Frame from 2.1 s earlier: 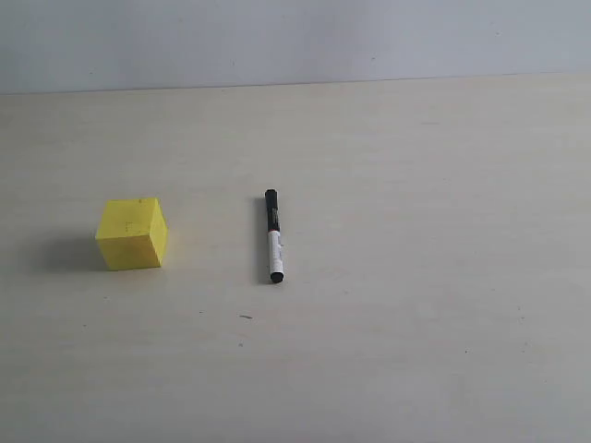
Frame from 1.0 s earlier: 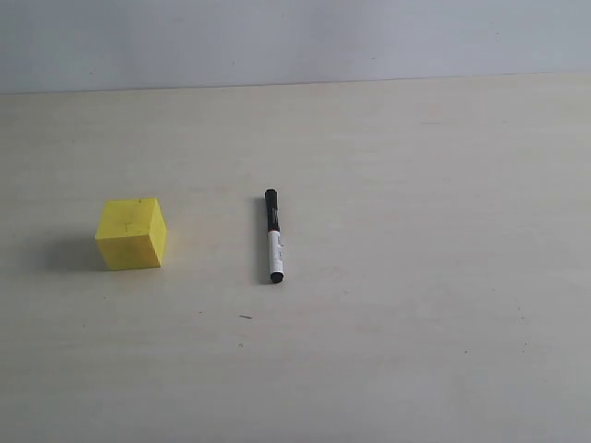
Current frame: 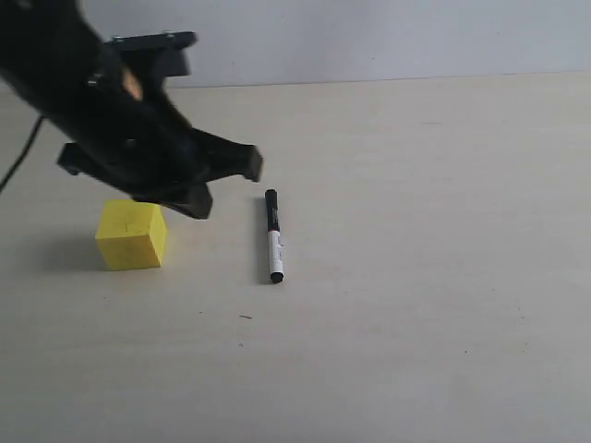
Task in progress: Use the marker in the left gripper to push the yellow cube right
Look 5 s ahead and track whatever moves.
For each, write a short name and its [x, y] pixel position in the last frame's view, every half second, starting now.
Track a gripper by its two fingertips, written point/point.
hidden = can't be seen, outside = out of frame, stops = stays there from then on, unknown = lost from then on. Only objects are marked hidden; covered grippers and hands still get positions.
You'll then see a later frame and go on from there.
yellow cube: [132, 234] [132, 234] [132, 234] [132, 234] [132, 234] [132, 234] [132, 234] [132, 234] [132, 234] [132, 234] [166, 233]
black and white marker: [274, 235] [274, 235] [274, 235] [274, 235] [272, 235] [270, 227] [215, 154] hidden [1, 230] [6, 233] [50, 236]
robot's left gripper: [204, 215]/[204, 215] [282, 233]/[285, 233] [269, 236]/[295, 237] [260, 233]/[286, 234] [260, 250]/[285, 252] [263, 257]/[280, 259] [160, 147]/[180, 156] outside outside outside [78, 227]/[73, 244]

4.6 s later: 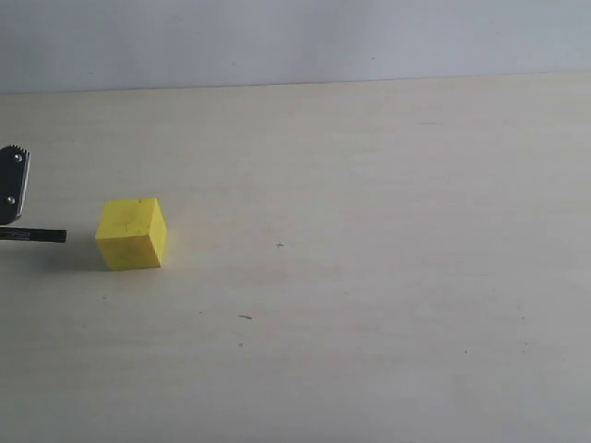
yellow cube: [132, 234] [175, 233] [220, 231] [269, 227] [316, 221] [335, 219] [349, 216] [351, 216] [354, 216] [354, 216] [373, 217]
black and white marker: [6, 234] [61, 237] [101, 241] [142, 241] [214, 225] [253, 226] [264, 219] [264, 232] [250, 244] [237, 225] [271, 212]
robot's left gripper: outside [72, 227]/[67, 243] [135, 227]/[131, 243] [113, 238]/[110, 255] [175, 225]/[175, 241] [208, 244]/[206, 260] [239, 226]/[238, 242] [248, 234]/[248, 250] [243, 241]/[241, 257] [212, 223]/[212, 239] [232, 228]/[231, 242]

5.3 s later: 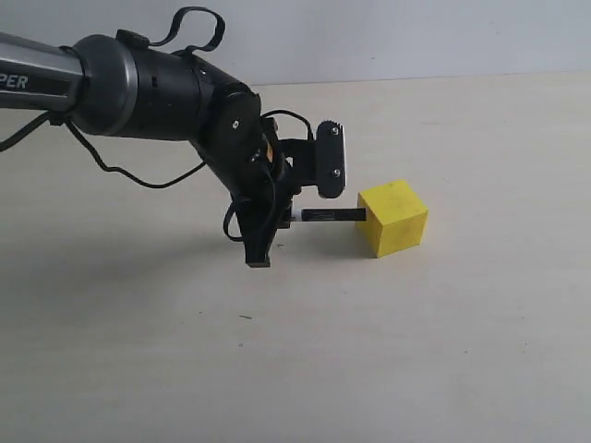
yellow cube: [392, 218] [397, 217] [417, 214] [432, 211] [436, 211] [452, 209] stops
black and white marker: [307, 215] [293, 222] [308, 224] [347, 217] [350, 214] [360, 202] [301, 201] [258, 178] [260, 169] [265, 190] [269, 220]
robot's left gripper: [283, 215]/[282, 230] [292, 228]/[291, 243] [277, 222]/[277, 237] [310, 223]/[309, 238] [342, 224]/[341, 240] [332, 212]/[333, 228] [283, 203]/[292, 216] [252, 202]/[269, 203] [253, 187]/[271, 188] [259, 211]/[276, 210] [263, 246]/[279, 247]

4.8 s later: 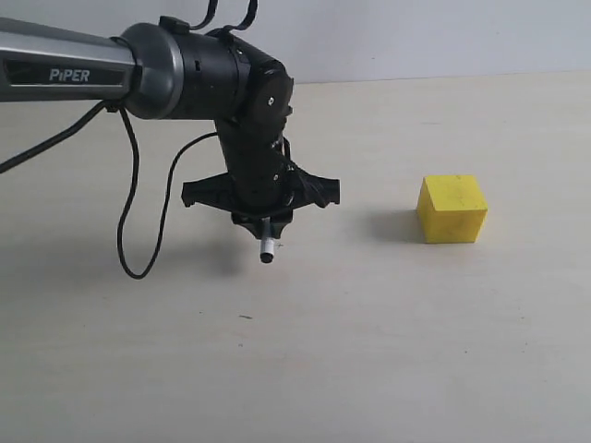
black and white marker: [268, 217] [271, 224] stops
robot's left gripper: [261, 236]/[278, 236] [265, 250]/[282, 250] [245, 245]/[305, 248] [248, 145]/[286, 156] [59, 113]/[59, 113] outside outside outside outside outside outside

